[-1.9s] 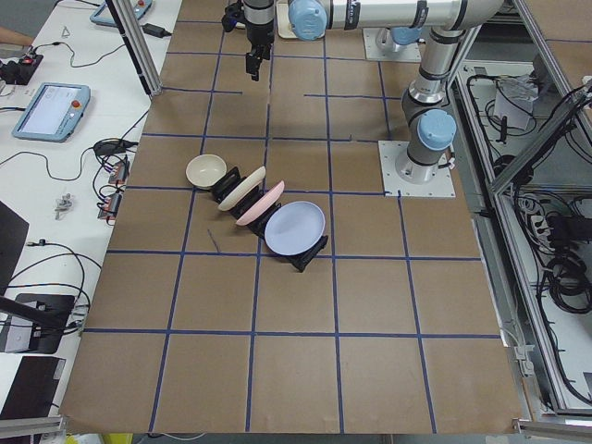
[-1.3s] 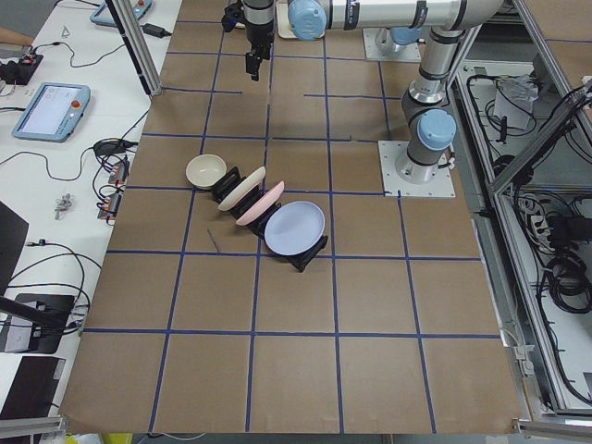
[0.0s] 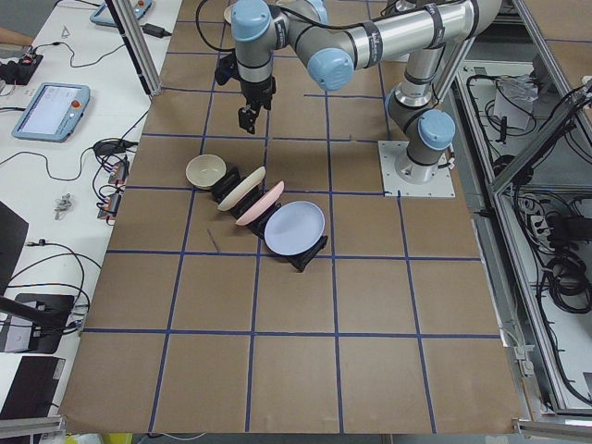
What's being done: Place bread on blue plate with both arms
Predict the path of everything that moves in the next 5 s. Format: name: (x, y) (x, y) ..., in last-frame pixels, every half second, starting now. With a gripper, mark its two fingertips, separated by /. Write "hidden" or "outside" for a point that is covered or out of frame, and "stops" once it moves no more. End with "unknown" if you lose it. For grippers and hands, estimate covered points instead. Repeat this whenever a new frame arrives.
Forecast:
blue plate: (294, 228) (294, 228) (294, 228) (294, 228) (294, 228) (293, 230) (292, 232) (293, 228) (298, 209) (317, 169) (320, 137)
robot's left gripper: (252, 131)/(267, 110) (260, 185)/(274, 160) (267, 217)/(280, 190) (271, 244)/(281, 217) (265, 261)/(275, 235) (267, 261)/(277, 237) (269, 260)/(276, 244) (271, 254)/(273, 249) (278, 235)/(279, 233) (304, 194)/(305, 192) (295, 148)/(295, 147)
robot's right gripper: outside outside outside (304, 15)/(302, 4) (301, 18)/(299, 7) (300, 25)/(299, 14) (302, 29)/(299, 19) (304, 30)/(301, 21) (306, 31)/(303, 23) (306, 26)/(305, 24) (305, 15)/(304, 14)

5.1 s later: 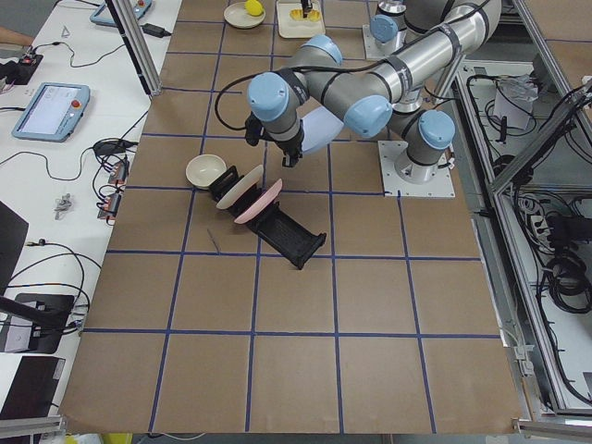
blue plate: (316, 130) (283, 87) (273, 78) (271, 79) (273, 85) (275, 91) stops
yellow bread roll: (305, 15) hidden hidden hidden hidden (298, 2) (293, 26) (286, 48) (278, 68) (280, 75) (282, 83)
robot's left gripper: (285, 132)/(285, 130) (268, 94)/(268, 93) (269, 89)/(269, 88) (266, 89)/(265, 87) (263, 96)/(263, 86) (255, 102)/(255, 84) (248, 82)/(249, 65) (242, 74)/(243, 57) (242, 72)/(243, 55) (241, 70)/(243, 53) (244, 61)/(244, 43)
robot's right gripper: (305, 8)/(305, 7) outside outside outside outside (295, 2)/(295, 1) (292, 29)/(292, 27) (283, 52)/(284, 50) (278, 70)/(278, 68) (277, 83)/(276, 81) (281, 87)/(281, 85)

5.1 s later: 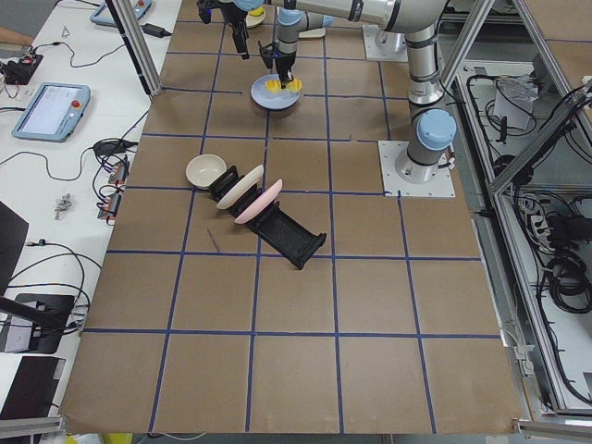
robot's left gripper: (247, 60)/(246, 40) (248, 60)/(248, 41) (247, 61)/(247, 43) (247, 61)/(247, 42) (248, 63)/(248, 44) (248, 65)/(248, 46) (244, 69)/(245, 52) (254, 79)/(254, 64) (259, 93)/(259, 78) (264, 99)/(263, 84) (274, 99)/(273, 84)
robot's right gripper: (283, 88)/(282, 87) (284, 93)/(281, 85) (285, 93)/(278, 79) (278, 75)/(272, 61) (263, 32)/(259, 18) outside outside outside outside outside outside

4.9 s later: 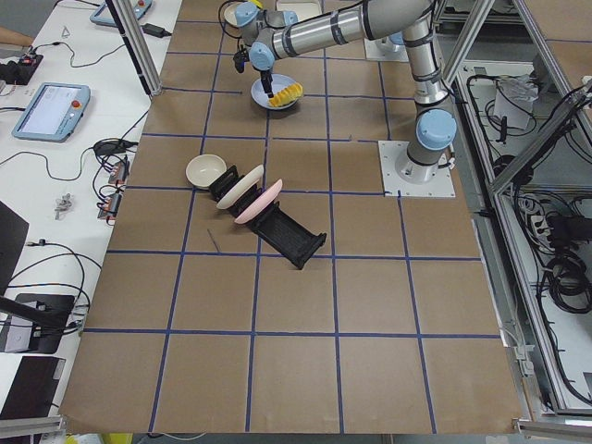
robot's left gripper: (271, 98)/(270, 83) (278, 102)/(276, 87) (277, 103)/(272, 89) (279, 103)/(271, 91) (280, 104)/(271, 92) (282, 103)/(274, 92) (277, 103)/(269, 92) (262, 104)/(258, 87) (267, 95)/(268, 78) (276, 90)/(276, 72) (275, 90)/(277, 72)

